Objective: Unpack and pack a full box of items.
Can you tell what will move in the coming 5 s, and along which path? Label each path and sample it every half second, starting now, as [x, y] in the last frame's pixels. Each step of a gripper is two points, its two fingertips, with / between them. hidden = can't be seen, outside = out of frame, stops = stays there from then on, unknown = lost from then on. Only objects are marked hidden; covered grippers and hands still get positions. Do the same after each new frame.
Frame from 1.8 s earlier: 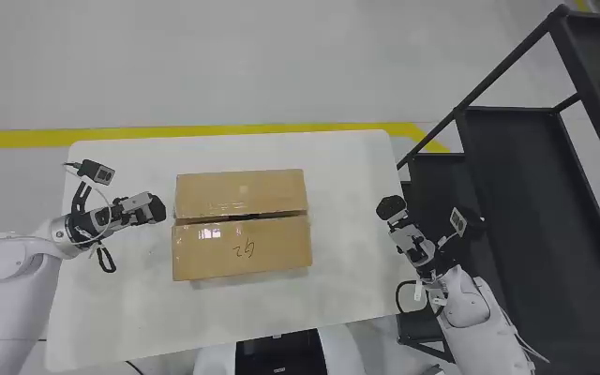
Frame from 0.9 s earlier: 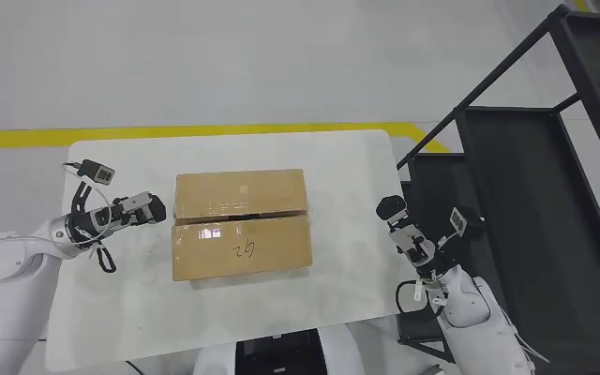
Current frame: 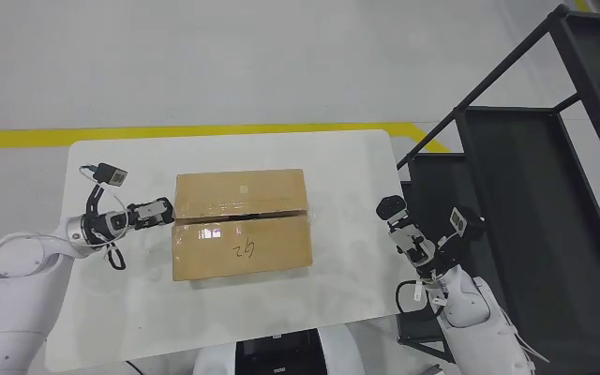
brown cardboard box: [242, 226] [243, 225] [247, 219] [247, 216] [247, 214] [247, 215] [247, 220] stops
robot's left gripper: [178, 207]/[163, 206] [183, 193]/[162, 191] [192, 167]/[162, 163] [205, 146]/[177, 138] [206, 143]/[190, 131] [209, 146]/[204, 133] [203, 151]/[206, 139] [196, 156]/[199, 143] [172, 115]/[162, 105] [157, 165]/[125, 160] [162, 180]/[126, 180]
robot's right gripper: [394, 236]/[383, 199] [394, 236]/[383, 199] [388, 237]/[377, 201] [340, 257]/[323, 227] [313, 256]/[301, 240] [310, 265]/[300, 247] [309, 271]/[299, 250] [310, 267]/[299, 247] [327, 236]/[317, 211] [331, 228]/[325, 206] [322, 237]/[310, 214]

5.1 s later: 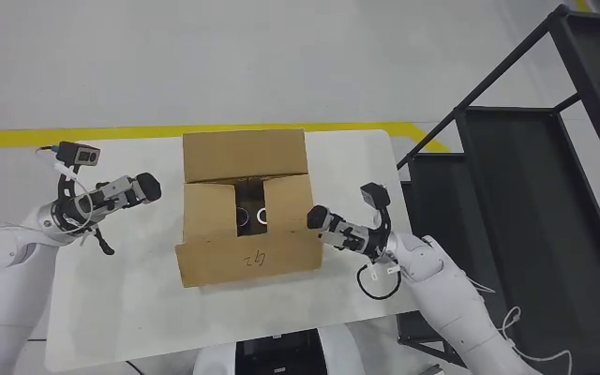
robot's left gripper: [162, 182]/[126, 181] [170, 185]/[136, 183] [173, 187]/[141, 184] [174, 190]/[141, 188] [173, 191]/[139, 190] [174, 192]/[141, 191] stops
robot's right gripper: [323, 239]/[309, 214] [329, 290]/[299, 256] [338, 304]/[305, 268] [333, 228]/[324, 209] [319, 241]/[304, 218] [327, 305]/[300, 270] [321, 352]/[299, 313] [325, 346]/[312, 311] [315, 325]/[312, 298] [316, 311]/[310, 282] [303, 335]/[297, 301]

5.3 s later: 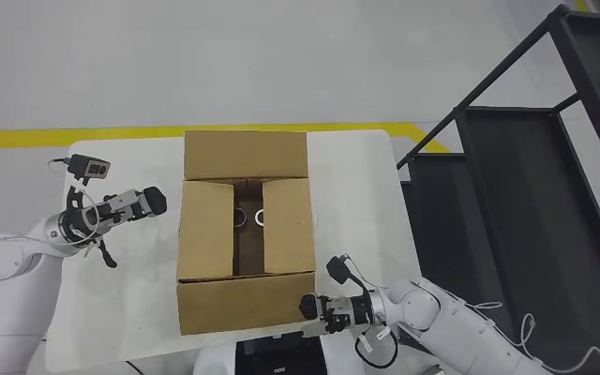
robot's left gripper: [169, 196]/[134, 195] [168, 198]/[132, 197] [166, 198]/[129, 197] [157, 197]/[120, 197] [153, 199]/[114, 198] [166, 203]/[128, 203] [166, 203]/[128, 203] [166, 203]/[128, 203] [162, 200]/[127, 198] [142, 185]/[98, 184] [106, 171]/[40, 173]
robot's right gripper: [304, 336]/[302, 305] [297, 327]/[299, 299] [314, 282]/[307, 257] [266, 267]/[280, 255] [255, 260]/[271, 251] [255, 260]/[271, 251] [243, 247]/[263, 244] [214, 250]/[243, 254] [192, 231]/[221, 236] [154, 237]/[181, 231] [111, 280]/[149, 269]

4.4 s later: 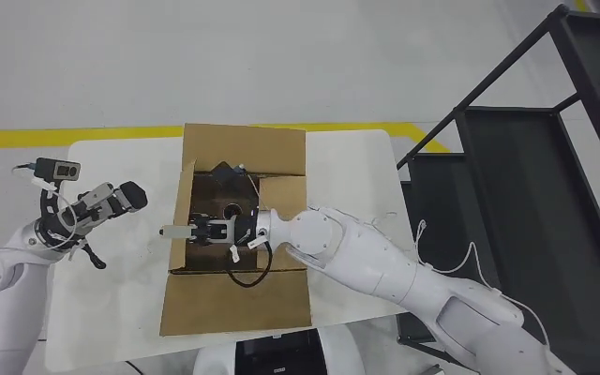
robot's left gripper: [147, 189]/[107, 188] [106, 168]/[40, 171] [132, 197]/[86, 186] [146, 201]/[107, 186] [162, 214]/[134, 198] [161, 224]/[136, 207] [175, 230]/[153, 214] [144, 203]/[115, 192] [163, 185]/[121, 186] [236, 220]/[222, 221] [252, 226]/[260, 228]
robot's right gripper: [164, 232]/[189, 228] [114, 275]/[150, 265] [107, 280]/[147, 269] [129, 265]/[164, 254] [223, 232]/[247, 226] [264, 233]/[288, 233] [264, 232]/[289, 232] [268, 231]/[292, 229] [275, 233]/[298, 233] [288, 235]/[311, 237] [302, 228]/[324, 231]

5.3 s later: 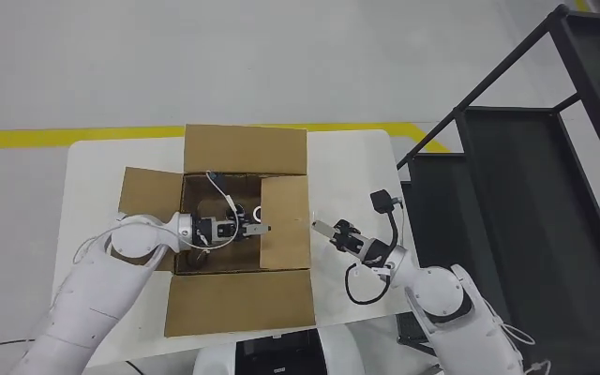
robot's left gripper: [257, 225]/[269, 229] [270, 218]/[281, 218] [284, 193]/[280, 198] [312, 186]/[302, 194] [320, 184]/[307, 191] [288, 170]/[271, 178] [208, 190]/[191, 200] [148, 210]/[143, 209] [147, 227]/[149, 221] [181, 237]/[180, 229] [155, 217]/[150, 209]
robot's right gripper: [314, 224]/[335, 229] [315, 231]/[335, 235] [314, 243]/[329, 237] [299, 277]/[309, 260] [281, 283]/[299, 270] [312, 252]/[332, 248] [313, 242]/[336, 240] [310, 228]/[336, 222] [310, 230]/[341, 227] [289, 234]/[320, 229] [302, 219]/[335, 213]

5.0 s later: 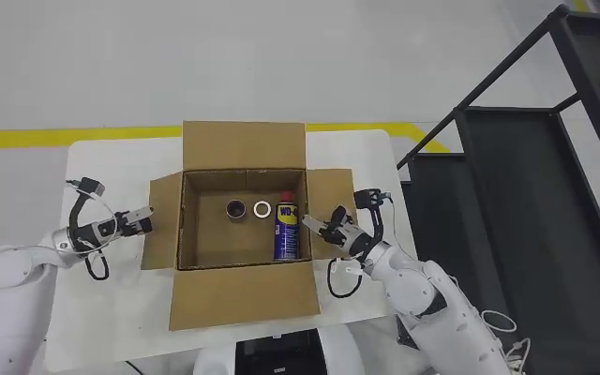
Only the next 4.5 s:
blue WD-40 spray can: [286, 227] [286, 227] [286, 227] [285, 227] [284, 227] [278, 225] [270, 223] [261, 221] [258, 222] [257, 224]
white tape roll: [262, 209] [262, 209] [262, 209] [263, 209] [263, 210] [260, 210] [254, 209] [248, 209] hidden hidden
robot's left gripper: [155, 217]/[150, 209] [110, 189]/[85, 188] [108, 195]/[81, 196] stops
robot's right gripper: [302, 219]/[335, 213] [253, 235]/[289, 216] [233, 241]/[278, 224] [249, 244]/[297, 230] [250, 243]/[297, 228] [248, 243]/[295, 229] [260, 235]/[285, 228] [250, 221]/[274, 214] [263, 225]/[264, 225] [237, 231]/[274, 216]

